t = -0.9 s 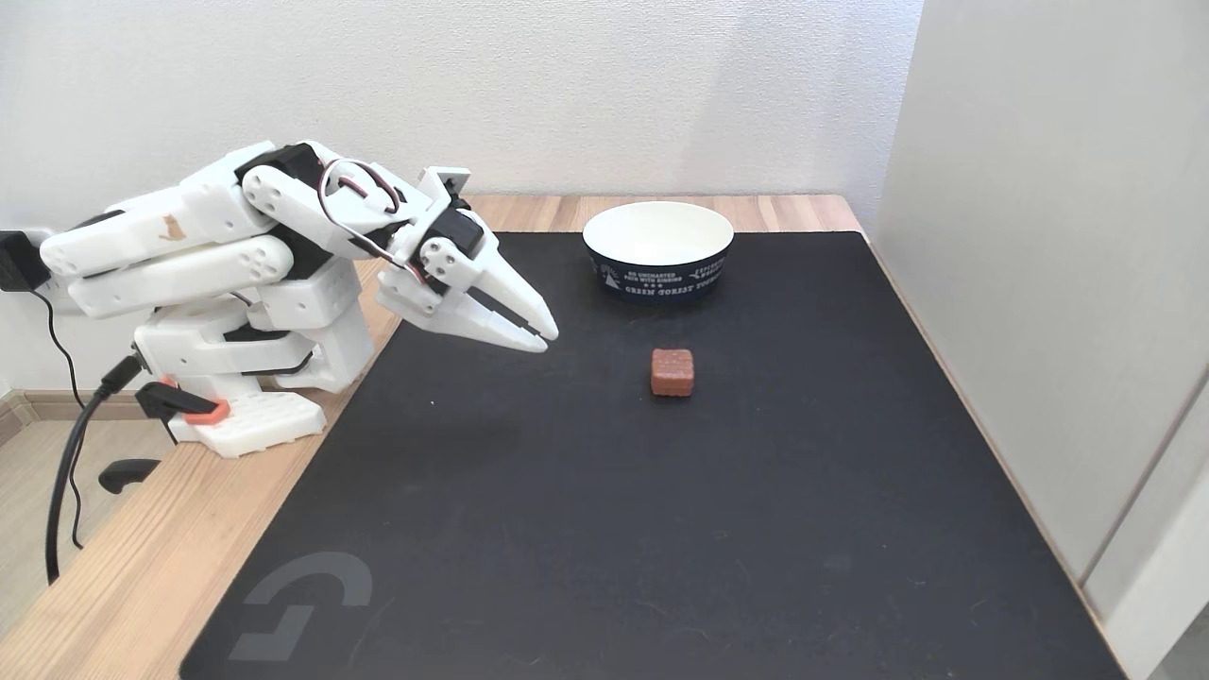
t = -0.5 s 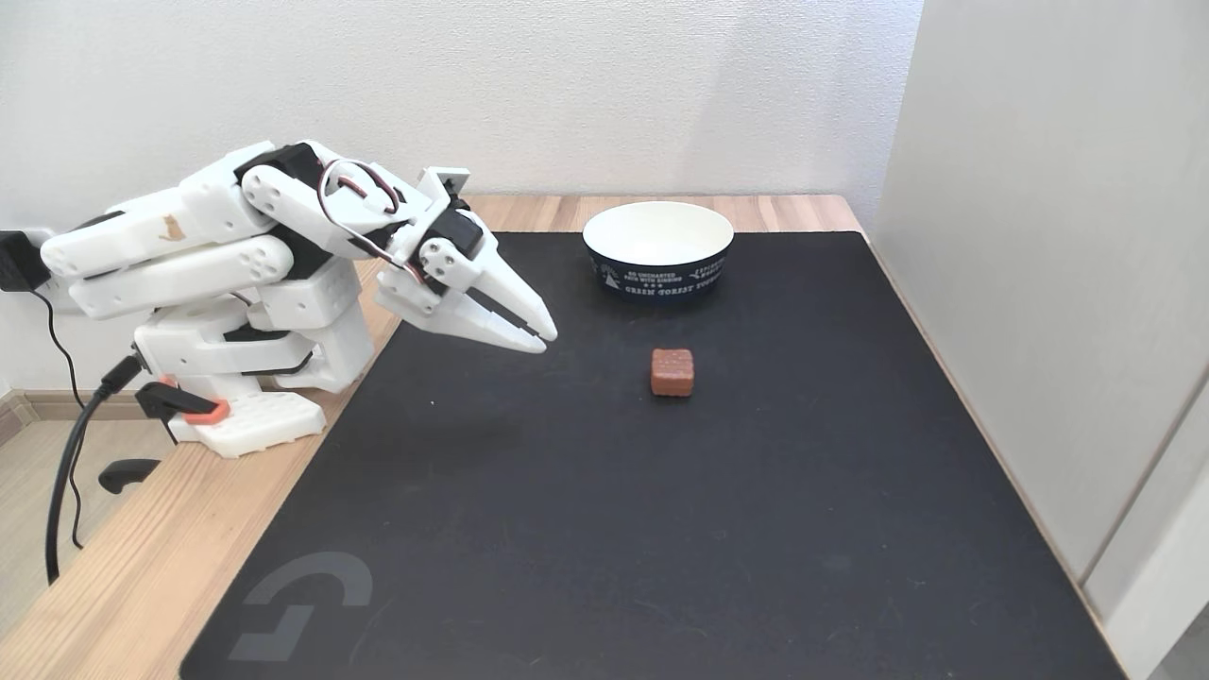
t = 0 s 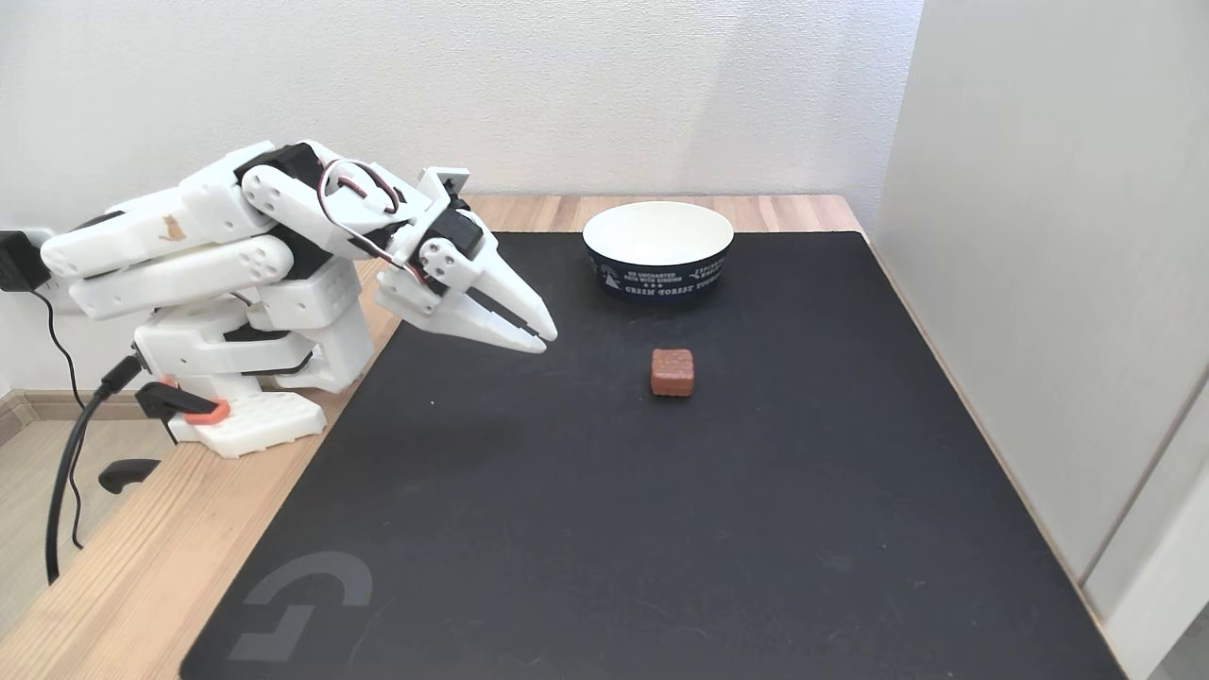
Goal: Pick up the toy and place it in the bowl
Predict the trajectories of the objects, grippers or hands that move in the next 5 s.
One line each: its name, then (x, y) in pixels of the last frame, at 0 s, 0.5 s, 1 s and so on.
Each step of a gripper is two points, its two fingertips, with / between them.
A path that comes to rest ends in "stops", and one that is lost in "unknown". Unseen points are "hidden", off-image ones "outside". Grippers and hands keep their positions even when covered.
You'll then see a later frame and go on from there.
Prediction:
brown toy cube: (673, 372) (673, 372) (673, 372) (673, 372) (673, 372) (673, 372) (673, 372) (673, 372) (668, 317) (656, 179) (659, 230)
gripper: (548, 349)/(548, 349) (548, 349)/(548, 349) (541, 342)/(611, 253) (538, 330)/(609, 253) (614, 333)/(721, 300) (608, 369)/(715, 378) (615, 385)/(720, 400) (642, 391)/(663, 393) (665, 361)/(676, 361) (663, 148)/(669, 141) (658, 242)/(664, 237)

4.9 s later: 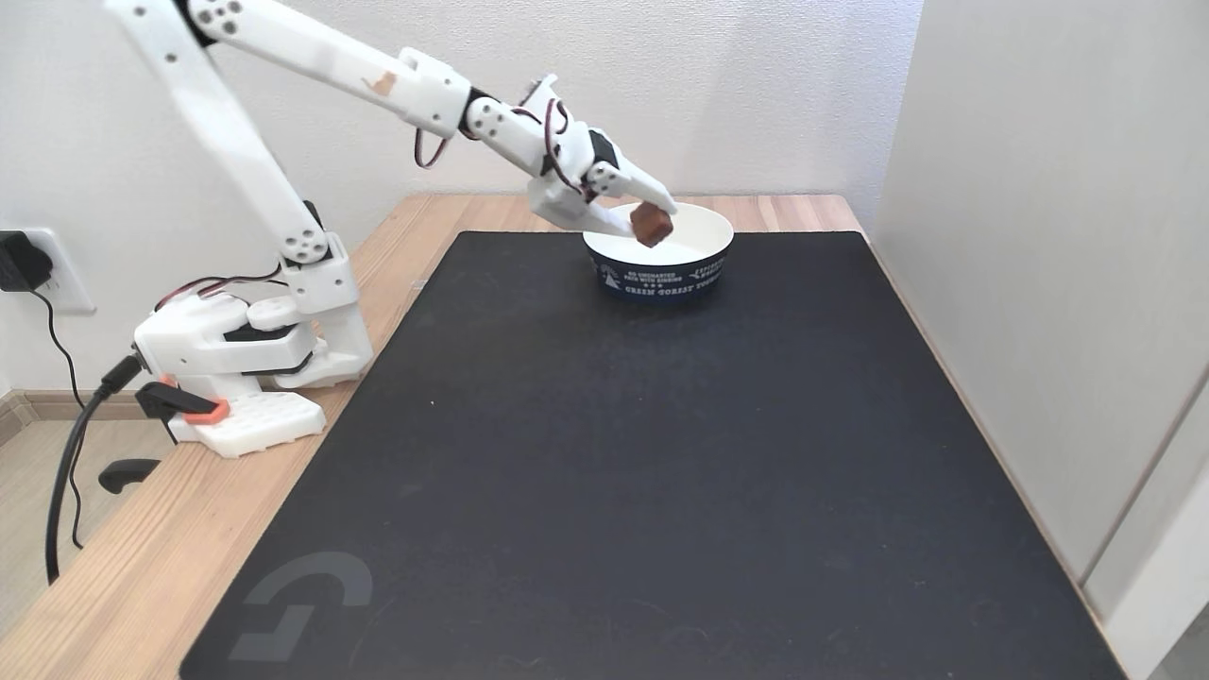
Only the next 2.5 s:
brown toy cube: (650, 225) (693, 253) (699, 254) stops
gripper: (652, 233)/(658, 227) (663, 236)/(707, 202) (653, 118)/(653, 117) (576, 304)/(576, 304) (550, 341)/(550, 341) (550, 341)/(550, 341)

